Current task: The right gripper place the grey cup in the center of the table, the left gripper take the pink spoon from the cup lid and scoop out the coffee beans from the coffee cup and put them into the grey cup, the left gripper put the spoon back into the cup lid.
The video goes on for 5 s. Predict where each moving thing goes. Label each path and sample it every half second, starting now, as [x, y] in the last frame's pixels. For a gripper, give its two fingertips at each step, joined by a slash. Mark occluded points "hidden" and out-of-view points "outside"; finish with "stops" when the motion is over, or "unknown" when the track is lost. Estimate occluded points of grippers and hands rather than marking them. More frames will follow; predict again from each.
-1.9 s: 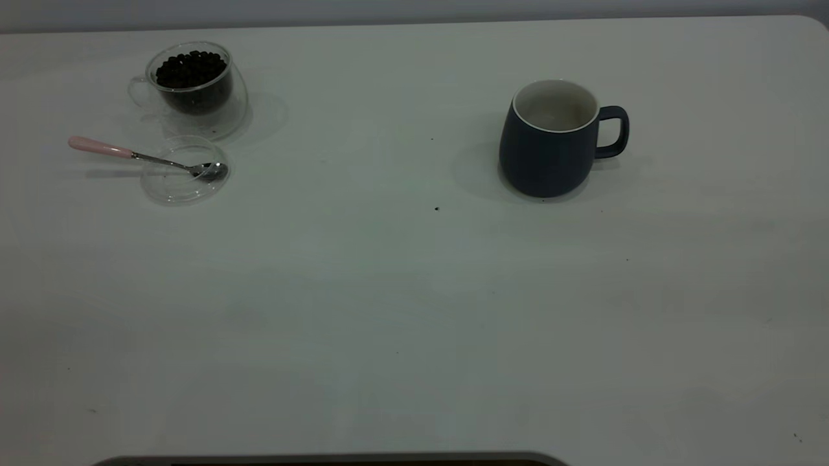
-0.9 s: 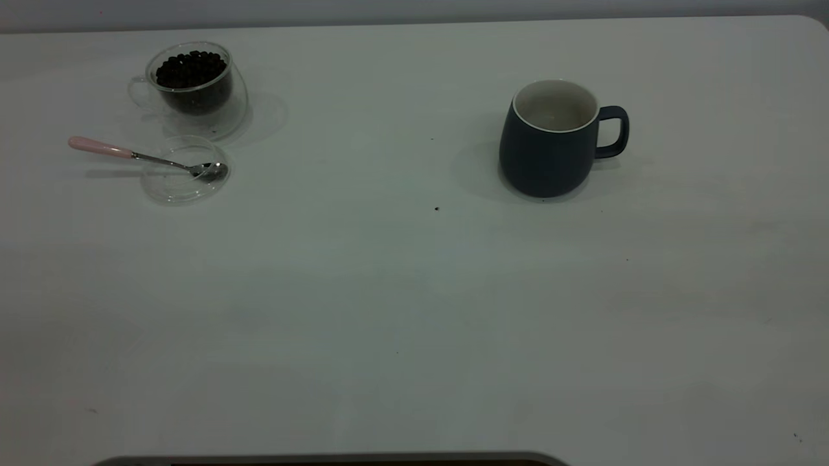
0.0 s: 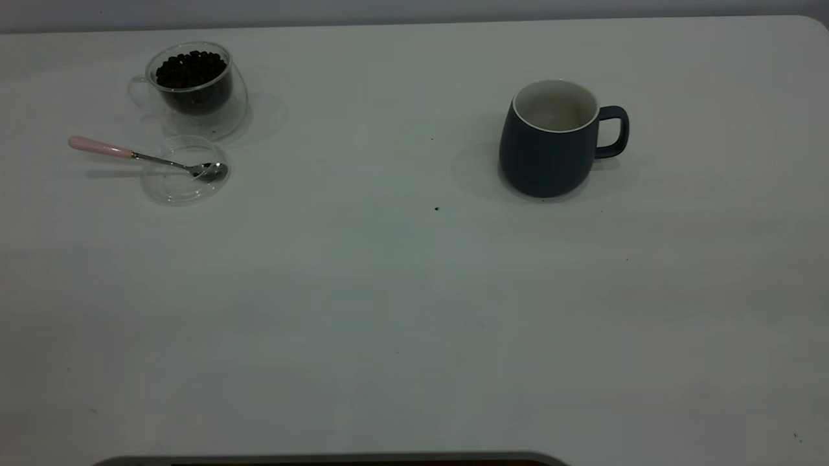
dark grey mug: [556, 137] [556, 137] [556, 137] [556, 137] [556, 137] [515, 143] [468, 145] [431, 143] [409, 142] stops
robot's right gripper: outside outside outside [701, 81]/[723, 46] [643, 136]/[632, 91] [579, 146]/[569, 102] [469, 154]/[464, 112] [461, 141]/[462, 101] outside outside outside

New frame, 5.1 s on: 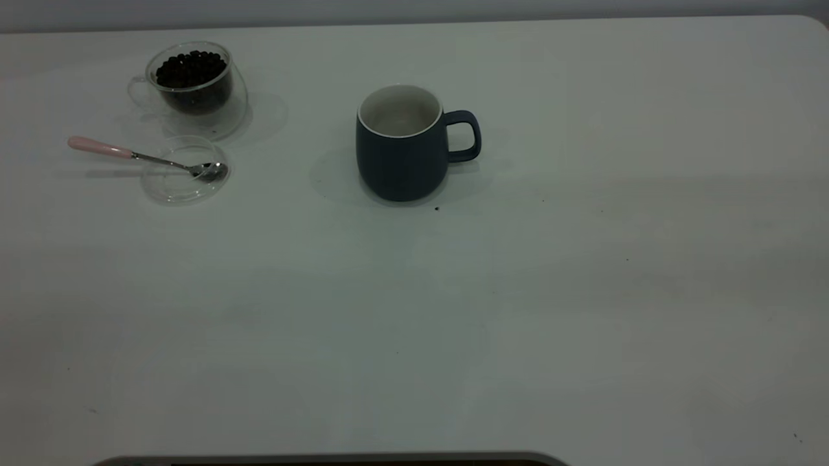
robot's left gripper: outside outside outside outside outside outside outside outside outside/[23, 89] [14, 126]/[45, 99] [42, 116]/[66, 92]

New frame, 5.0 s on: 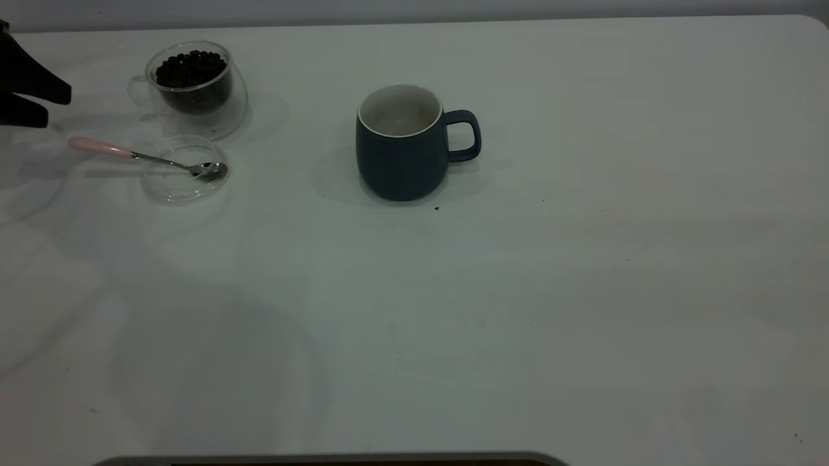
pink-handled spoon: [149, 158] [149, 158] [149, 158] [149, 158] [152, 158] [157, 156] [158, 154] [128, 75] [153, 25] [167, 25] [147, 68]
clear glass lid: [184, 170] [184, 170] [184, 170] [184, 170] [187, 170] [193, 169] [200, 168] [209, 170] stops
robot's left gripper: [41, 114]/[64, 90] [76, 131]/[100, 109] [103, 141]/[127, 123] [100, 152]/[124, 135] [105, 152]/[123, 138] [108, 152]/[122, 141] [119, 143]/[122, 138] [79, 68]/[82, 63] outside [92, 21]/[95, 13] [112, 69]/[115, 62]

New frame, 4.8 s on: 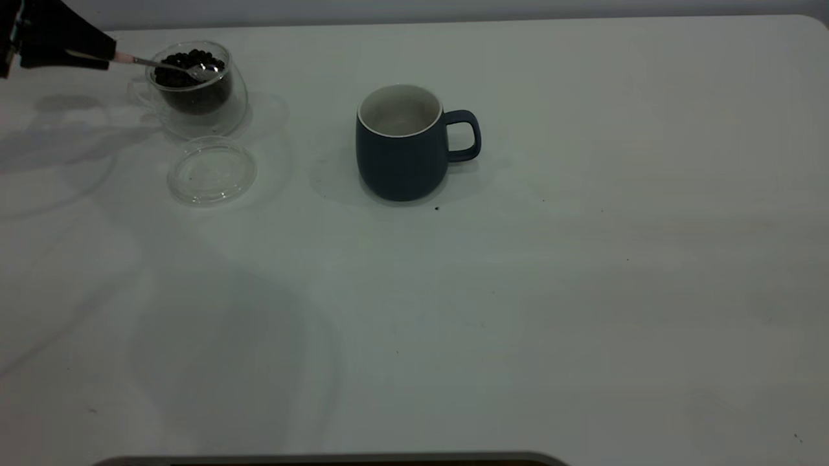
pink-handled spoon: [146, 63] [149, 75] [121, 63] [117, 58] [119, 53] [131, 47] [180, 35] [229, 23] [265, 16] [275, 28] [297, 43]
robot's left gripper: [105, 55]/[109, 48] [112, 70]/[115, 63] [80, 59]/[82, 50] [76, 56]/[78, 48] [77, 44]/[79, 34] [83, 44]/[85, 34] [117, 16]/[118, 6] [183, 7]/outside [224, 9]/outside [238, 29]/[241, 19] [265, 32]/[269, 22]

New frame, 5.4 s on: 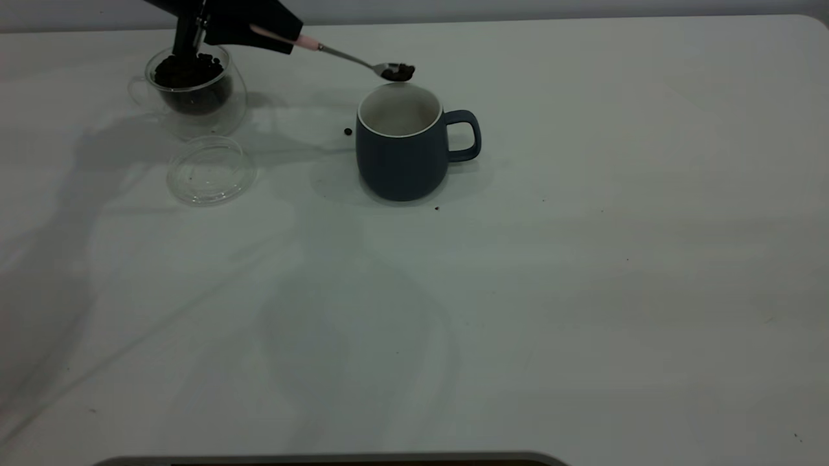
pink-handled spoon: [333, 53] [324, 69] [322, 57] hidden hidden [93, 17] [114, 98] [135, 153] [154, 162] [162, 163] [170, 168]
robot's left gripper: [294, 41]/[299, 31] [287, 56]/[291, 49] [288, 53]/[289, 53] outside outside outside [53, 110]/[54, 102] [86, 149]/[89, 143] [114, 171]/[117, 163] [118, 167]/[120, 159] [114, 178]/[123, 149]

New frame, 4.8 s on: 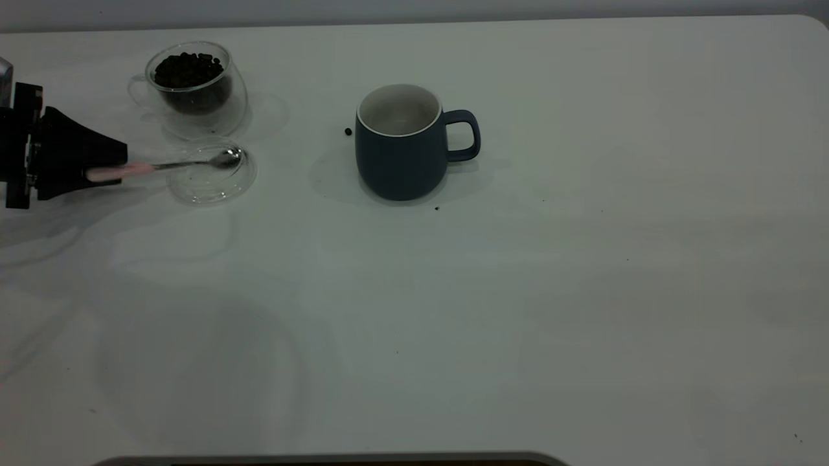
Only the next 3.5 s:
robot's left gripper: [116, 174]/[122, 153] [95, 170]/[103, 138] outside outside outside outside outside outside

